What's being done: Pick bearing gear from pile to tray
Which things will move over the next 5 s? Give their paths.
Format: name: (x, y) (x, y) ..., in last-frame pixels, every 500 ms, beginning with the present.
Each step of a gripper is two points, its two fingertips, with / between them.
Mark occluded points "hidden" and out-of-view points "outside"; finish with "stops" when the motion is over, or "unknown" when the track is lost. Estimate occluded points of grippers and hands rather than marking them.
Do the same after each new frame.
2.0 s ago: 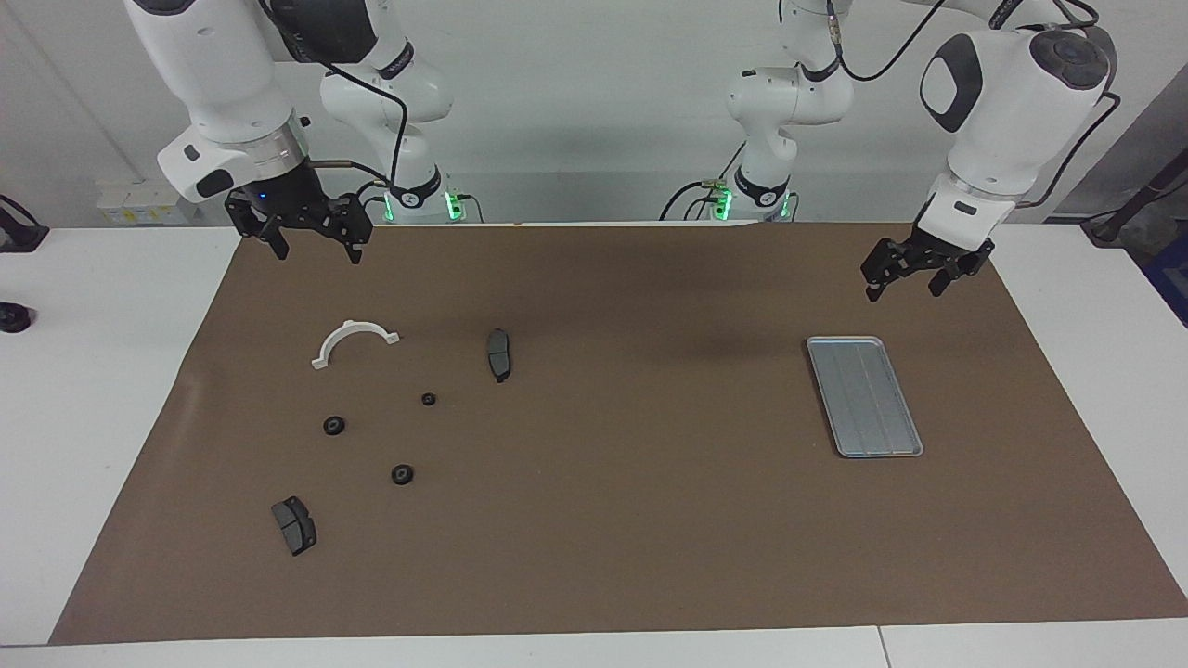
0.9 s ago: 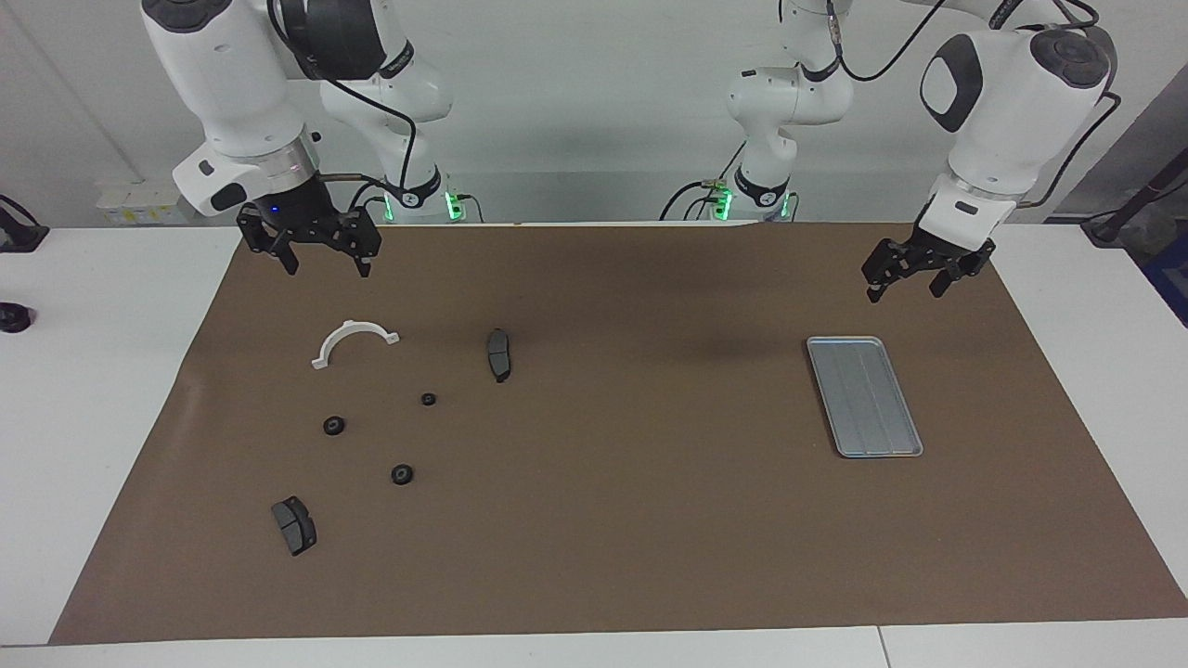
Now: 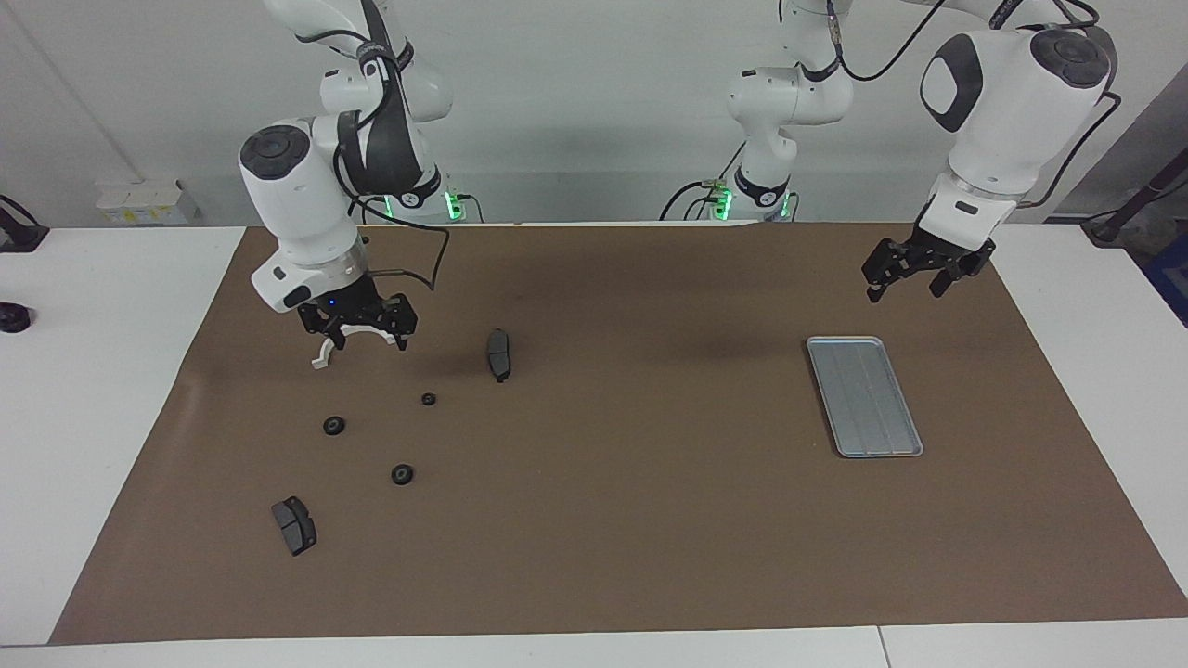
small black bearing gear: (429, 399) (429, 399) (429, 399) (429, 399) (429, 399) (440, 399) (505, 394) (598, 387) (658, 399) (670, 395) (672, 397)
robot's left gripper: (877, 297)/(935, 291) (877, 297)/(935, 291) (877, 297)/(935, 291) (877, 297)/(935, 291) (877, 297)/(935, 291) (877, 297)/(935, 291) (877, 297)/(935, 291) (877, 297)/(935, 291) (877, 297)/(935, 291) (875, 297)/(933, 292) (855, 300)/(910, 293)
robot's right gripper: (344, 346)/(401, 346) (379, 380)/(431, 379) (403, 399)/(445, 397) (410, 402)/(443, 400) (414, 402)/(441, 400) (426, 404)/(439, 404) (497, 398)/(510, 398) (604, 391)/(617, 392) (652, 403)/(665, 404) (662, 393)/(682, 394) (618, 401)/(670, 406)

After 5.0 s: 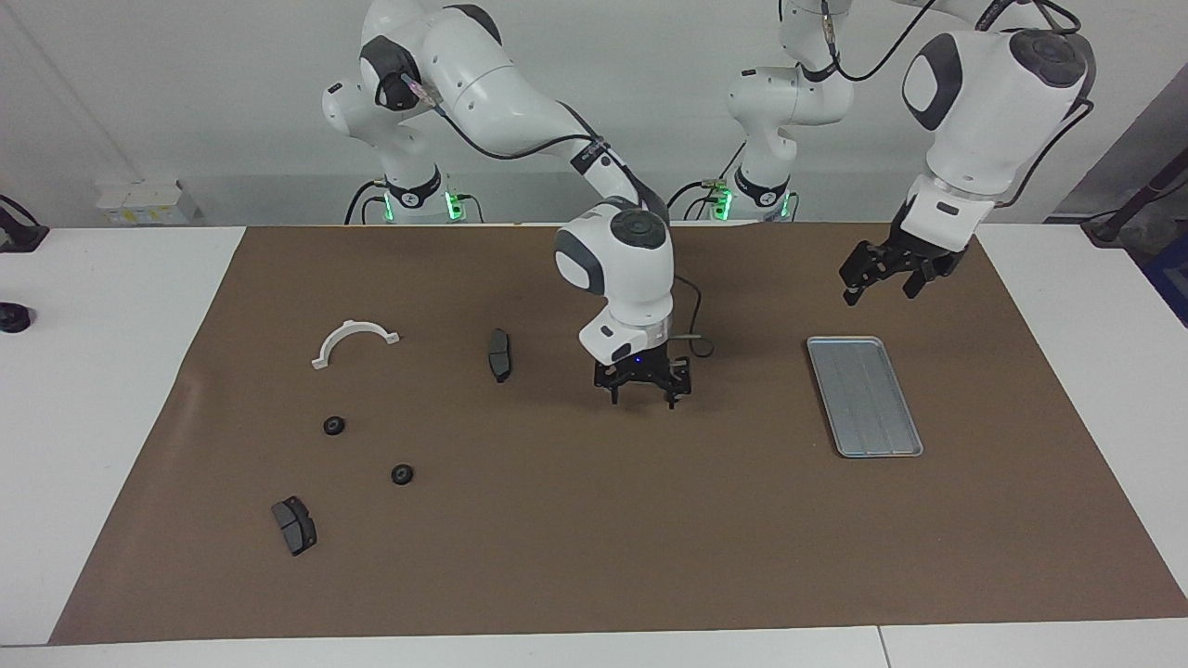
small black bearing gear: (672, 397) (672, 397) (672, 397) (672, 397) (672, 397) (672, 397) (672, 397) (672, 397) (710, 404) (826, 408) (886, 389)
black bearing gear: (334, 425) (334, 425) (334, 425) (334, 425) (334, 425) (334, 425) (338, 425) (378, 417) (462, 401) (555, 382) (621, 380)
robot's left gripper: (855, 300)/(910, 293) (728, 327)/(784, 321) (665, 369)/(718, 364) (648, 388)/(695, 385) (651, 397)/(687, 395) (657, 398)/(680, 397) (660, 399)/(677, 398) (663, 399)/(675, 398) (690, 408)/(702, 407) (835, 412)/(848, 410) (892, 388)/(904, 387)
robot's right gripper: (619, 401)/(671, 406) (475, 405)/(530, 411) (369, 406)/(426, 407) (302, 426)/(359, 423) (308, 431)/(361, 428) (316, 428)/(356, 427) (324, 429)/(344, 428) (363, 421)/(384, 419) (447, 406)/(467, 405) (548, 382)/(568, 383) (618, 386)/(637, 387)

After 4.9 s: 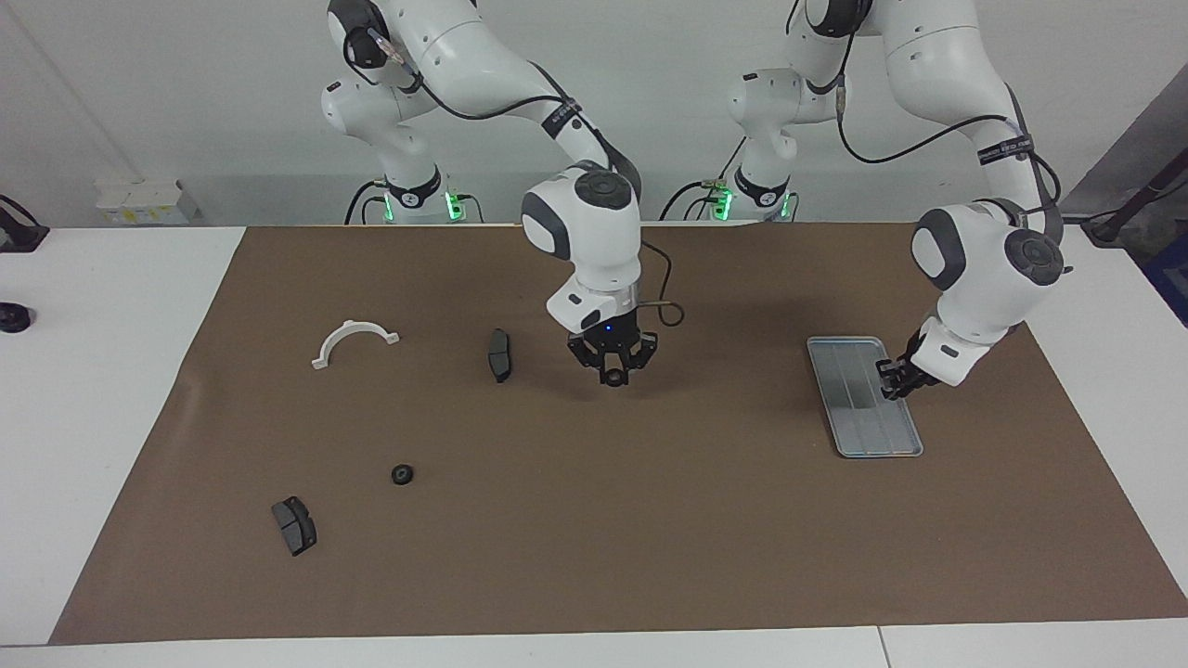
black bearing gear: (614, 377) (638, 388) (645, 394) (646, 395) (646, 395) (646, 395) (646, 395) (646, 395) (662, 402) (740, 414) (831, 401)
black bearing gear: (401, 475) (401, 475) (401, 475) (401, 475) (401, 475) (401, 475) (401, 475) (401, 475) (408, 465) (464, 435) (567, 402)
robot's left gripper: (888, 395)/(901, 393) (876, 384)/(887, 383) (870, 388)/(901, 386) (787, 404)/(824, 402) (663, 404)/(700, 402) (642, 416)/(677, 415) (634, 410)/(662, 409) (633, 406)/(656, 405) (640, 406)/(658, 405) (741, 438)/(758, 433) (843, 406)/(860, 403)
robot's right gripper: (605, 382)/(624, 382) (635, 395)/(654, 395) (628, 393)/(665, 393) (537, 400)/(593, 404) (416, 421)/(475, 423) (357, 469)/(415, 467) (373, 482)/(426, 480) (385, 480)/(418, 479) (391, 474)/(411, 473) (442, 443)/(464, 442) (569, 398)/(589, 398)

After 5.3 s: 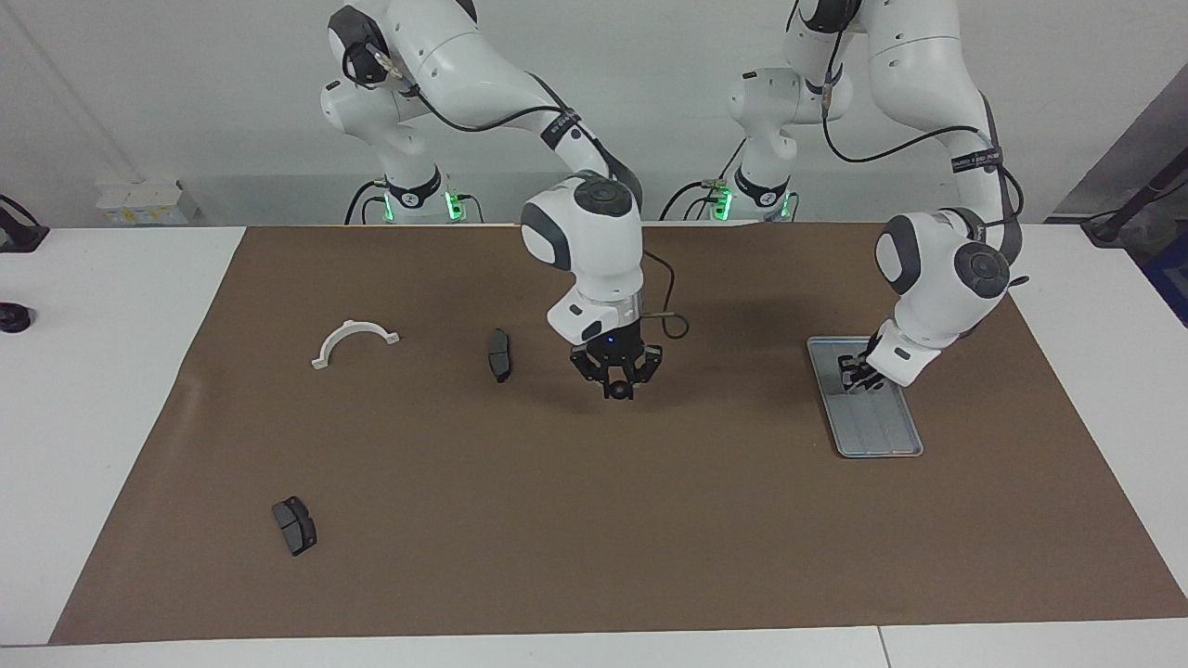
black bearing gear: (618, 390) (644, 388) (647, 389) (646, 390) (646, 390) (646, 390) (646, 390) (673, 402) (793, 422) (875, 416) (874, 419)
robot's left gripper: (848, 387)/(865, 386) (836, 388)/(881, 386) (795, 407)/(845, 403) (677, 411)/(724, 409) (629, 396)/(667, 396) (631, 393)/(658, 393) (634, 392)/(652, 392) (662, 405)/(680, 403) (806, 430)/(825, 426) (872, 419)/(889, 416) (866, 416)/(910, 408)
robot's right gripper: (611, 396)/(632, 397) (644, 394)/(663, 395) (630, 392)/(666, 393) (555, 380)/(610, 386) (452, 351)/(509, 361) (354, 314)/(417, 320) (294, 280)/(361, 284) (300, 271)/(367, 275) (307, 271)/(374, 275) (320, 270)/(387, 273) (319, 270)/(386, 273)

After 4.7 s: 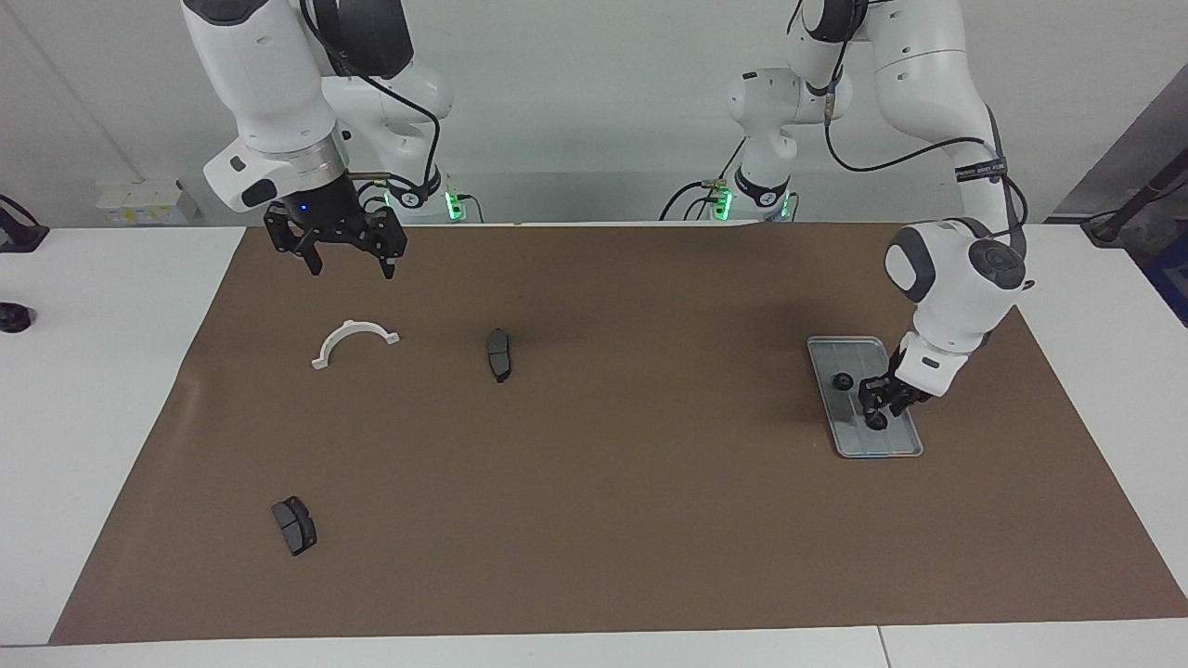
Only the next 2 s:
robot's left gripper: (871, 418)/(893, 414) (879, 399)/(929, 392) (909, 314)/(966, 309) (916, 238)/(975, 234) (907, 260)/(964, 255)

